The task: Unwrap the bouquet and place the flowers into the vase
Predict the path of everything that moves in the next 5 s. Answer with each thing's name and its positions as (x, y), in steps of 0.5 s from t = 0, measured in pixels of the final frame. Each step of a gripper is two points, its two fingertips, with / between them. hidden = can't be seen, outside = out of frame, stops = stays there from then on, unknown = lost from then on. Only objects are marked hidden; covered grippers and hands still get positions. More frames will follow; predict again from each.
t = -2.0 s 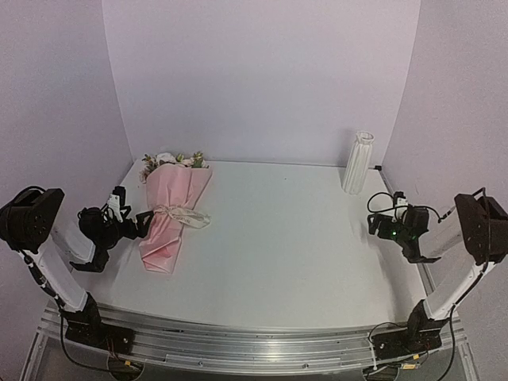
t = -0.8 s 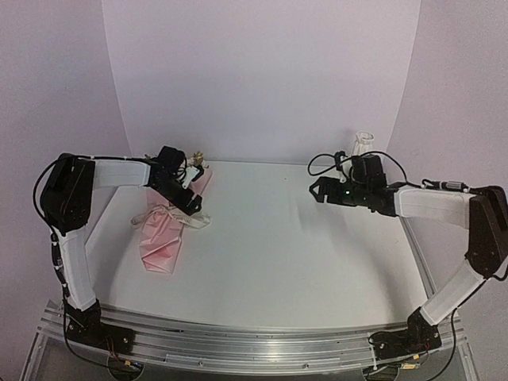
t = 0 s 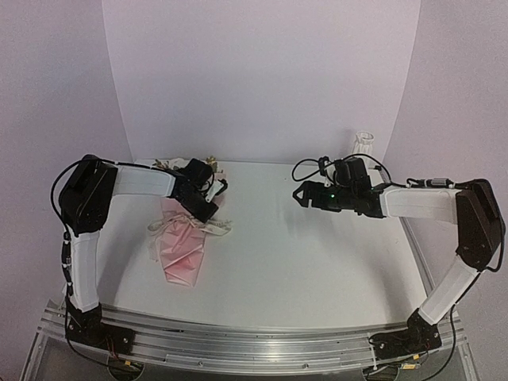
pink wrapping paper: (187, 225) (245, 241) (245, 240) (245, 240) (245, 240) (245, 239) (241, 235) (233, 239) stops
cream printed ribbon: (190, 225) (243, 244) (245, 243) (245, 243) (245, 243) (246, 242) (239, 226) (234, 203) (229, 209) (229, 226) (234, 256)
pink flower stem: (186, 202) (237, 213) (237, 213) (237, 213) (237, 213) (237, 213) (236, 210) (232, 212) stops
pink flower stem: (170, 200) (219, 211) (218, 210) (218, 210) (218, 210) (218, 210) (219, 209) (214, 209) stops
white flower stem: (181, 197) (232, 208) (233, 207) (233, 207) (233, 207) (233, 207) (232, 206) (226, 207) stops
pale leafy flower stem: (195, 201) (249, 211) (249, 211) (249, 211) (249, 211) (249, 211) (247, 210) (242, 211) stops
pink flower stem: (202, 204) (256, 215) (256, 215) (256, 215) (256, 215) (256, 215) (254, 214) (249, 215) stops
robot's left gripper: (211, 216)/(211, 216) (267, 231)/(267, 231) (271, 216)/(286, 235) (211, 225)/(218, 243) (202, 255)/(206, 267) (208, 266)/(209, 267) (221, 176)/(221, 176) (237, 72)/(238, 73) outside (209, 181)/(209, 182) (177, 272)/(159, 304)
robot's right gripper: (294, 194)/(316, 199) (292, 202)/(313, 208) (302, 215)/(319, 220) (296, 234)/(312, 230) (295, 231)/(311, 228) (296, 231)/(312, 228) (291, 209)/(305, 206) (273, 196)/(285, 193) (253, 198)/(266, 191) (258, 215)/(267, 211) (246, 227)/(253, 222)

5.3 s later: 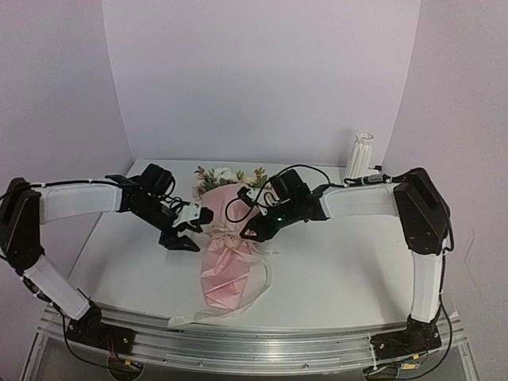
pink wrapping paper: (230, 240) (229, 238) (232, 231) (237, 227) (237, 235) (237, 240) (237, 240) (237, 240) (238, 240) (240, 228) (243, 229)
cream printed ribbon: (237, 271) (237, 270) (235, 257) (232, 245) (229, 254) (227, 261) (227, 261) (227, 261) (227, 260) (233, 235) (240, 228)
pink flower stem: (230, 212) (230, 210) (232, 205) (234, 202) (234, 207) (234, 211) (234, 211) (234, 211) (234, 211) (235, 203) (237, 203)
white flower stem: (225, 207) (226, 205) (228, 201) (230, 198) (230, 202) (230, 206) (230, 206) (230, 206) (230, 206) (232, 198) (233, 199)
pale leafy flower stem: (241, 211) (241, 209) (243, 205) (245, 202) (245, 206) (245, 210) (245, 210) (245, 210) (245, 210) (247, 204) (249, 204)
pink flower stem: (248, 215) (248, 213) (250, 208) (252, 205) (253, 210) (253, 214) (253, 214) (253, 214) (253, 214) (255, 208) (258, 208)
robot's left gripper: (202, 233)/(199, 251) (212, 236)/(212, 240) (213, 223)/(213, 224) (219, 186)/(220, 186) (187, 183)/(187, 183) (163, 203)/(176, 210) (222, 219)/(221, 231) (231, 229)/(230, 238) (232, 231)/(232, 232) (197, 203)/(198, 203) (184, 231)/(184, 231)
robot's right gripper: (243, 235)/(251, 228) (242, 236)/(245, 234) (242, 220)/(242, 220) (240, 210)/(249, 202) (244, 224)/(252, 218) (246, 239)/(252, 231) (246, 235)/(248, 232) (246, 236)/(247, 235) (249, 234)/(249, 234) (271, 223)/(272, 223) (280, 235)/(281, 235)

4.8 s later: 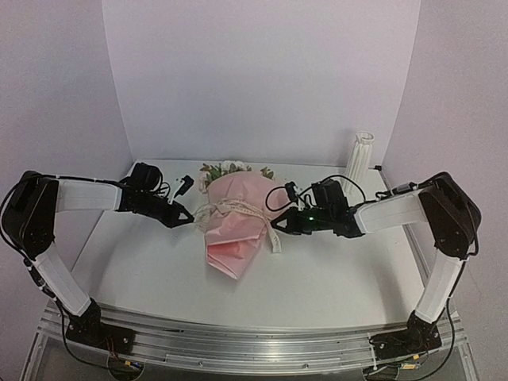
pink wrapping paper: (241, 217) (245, 239) (245, 238) (245, 238) (246, 237) (246, 237) (242, 225) (229, 196) (222, 213) (215, 231) (210, 237)
cream printed ribbon: (239, 216) (241, 237) (241, 237) (243, 237) (245, 237) (246, 234) (248, 217) (258, 183) (278, 208) (298, 233) (302, 238)
pink flower stem: (237, 196) (238, 210) (238, 210) (238, 210) (238, 210) (238, 210) (235, 202) (228, 182) (230, 191) (232, 200) (233, 202)
pink flower stem: (218, 195) (220, 206) (220, 206) (220, 206) (220, 206) (220, 206) (218, 200) (213, 182) (215, 190) (216, 197) (217, 198)
white flower stem: (233, 192) (233, 204) (233, 204) (233, 204) (233, 204) (233, 204) (231, 197) (224, 178) (226, 188) (229, 197) (229, 198)
pale leafy flower stem: (248, 198) (250, 210) (250, 210) (250, 210) (250, 210) (250, 210) (247, 202) (238, 183) (241, 193) (245, 203) (245, 205)
pink flower stem: (257, 202) (259, 214) (259, 214) (259, 214) (259, 214) (259, 214) (255, 207) (246, 188) (249, 199) (252, 209) (253, 211)
robot's left gripper: (191, 219)/(191, 219) (179, 245)/(180, 247) (211, 212)/(211, 226) (216, 226)/(214, 237) (219, 233)/(216, 244) (226, 235)/(223, 244) (204, 213)/(205, 213) (168, 208)/(168, 208) (152, 241)/(155, 240) (137, 183)/(154, 181) (186, 200)/(191, 203)
robot's right gripper: (274, 224)/(274, 224) (283, 243)/(292, 245) (281, 211)/(292, 202) (243, 233)/(249, 222) (242, 231)/(242, 230) (242, 211)/(242, 211) (282, 191)/(282, 191) (320, 209)/(320, 209) (321, 244)/(321, 244) (328, 224)/(352, 237) (263, 211)/(289, 214)

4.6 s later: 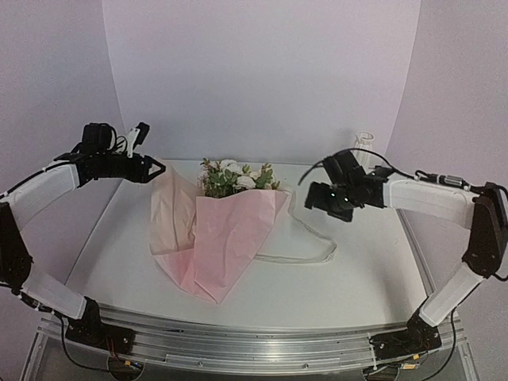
pink wrapping paper: (214, 234) (209, 237) (207, 240) (221, 244) (237, 249) (237, 250) (240, 251) (242, 253) (241, 254) (240, 257) (240, 260)
cream printed ribbon: (302, 238) (302, 238) (302, 238) (302, 237) (303, 235) (305, 233) (308, 228) (310, 224) stops
robot's left gripper: (154, 166)/(166, 170) (186, 215)/(192, 218) (204, 225)/(210, 233) (261, 239)/(259, 257) (296, 271)/(284, 290) (213, 220)/(214, 230) (202, 262)/(198, 274) (192, 298)/(182, 314) (221, 238)/(216, 250) (201, 288)/(198, 299) (201, 278)/(197, 297)
robot's right gripper: (306, 202)/(333, 212) (264, 216)/(289, 220) (271, 216)/(293, 225) (298, 203)/(317, 218) (329, 182)/(349, 197) (295, 244)/(310, 250) (299, 228)/(312, 233) (307, 217)/(325, 220) (334, 230)/(356, 234) (328, 249)/(350, 250) (332, 242)/(353, 243)

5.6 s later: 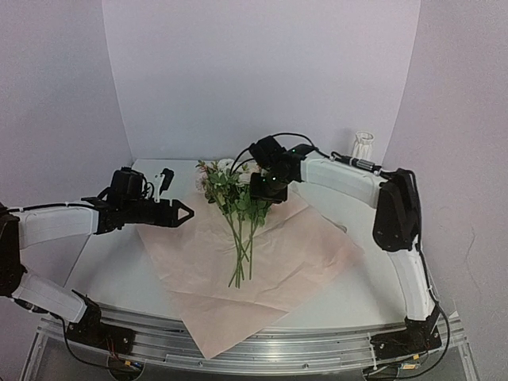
pink flower stem: (237, 203) (237, 203) (237, 203) (238, 203) (239, 203) (269, 169) (313, 118) (358, 67) (358, 92) (355, 109) (356, 109)
white flower stem: (233, 199) (233, 199) (234, 199) (231, 185) (229, 171) (229, 175) (231, 188) (232, 201) stops
robot's left gripper: (177, 213)/(193, 213) (175, 219)/(190, 216) (175, 219)/(190, 216) (179, 217)/(193, 216) (197, 210)/(207, 210) (200, 204)/(208, 207) (200, 201)/(209, 205) (201, 208)/(210, 212) (202, 198)/(218, 196) (215, 210)/(232, 205) (219, 218)/(229, 215)
robot's right gripper: (253, 196)/(266, 199) (240, 215)/(253, 216) (242, 228)/(243, 228) (241, 217)/(242, 217) (234, 211)/(236, 212) (303, 94)/(304, 94) (352, 67)/(353, 66) (361, 89)/(362, 89) (352, 123)/(365, 122) (361, 103)/(384, 100) (358, 105)/(380, 100)

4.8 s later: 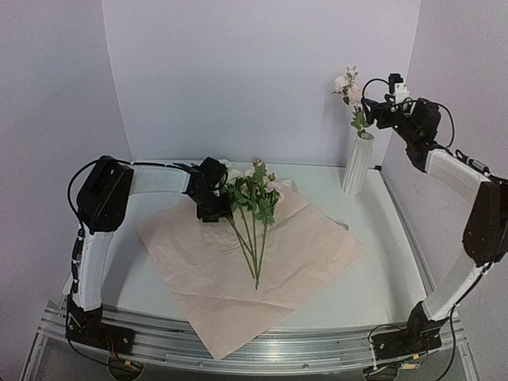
pink flower stem: (216, 203) (216, 203) (214, 192) (217, 135) (250, 110) (259, 104) (308, 74) (395, 22) (380, 74) (378, 112) (379, 114)
robot's left gripper: (218, 221)/(231, 217) (220, 219)/(227, 217) (215, 215)/(216, 214) (214, 163)/(214, 163) (235, 151)/(235, 151) (237, 153)/(238, 153) (232, 146)/(247, 159) (224, 150)/(241, 162) (220, 152)/(237, 163) (218, 185)/(234, 188) (221, 212)/(234, 214)
robot's right gripper: (362, 100)/(385, 97) (360, 108)/(383, 102) (362, 108)/(384, 104) (299, 117)/(318, 118) (235, 131)/(245, 136) (235, 128)/(236, 129) (332, 62)/(333, 62) (388, 53)/(390, 54) (373, 90)/(374, 91) (359, 116)/(381, 119) (366, 99)/(391, 101)

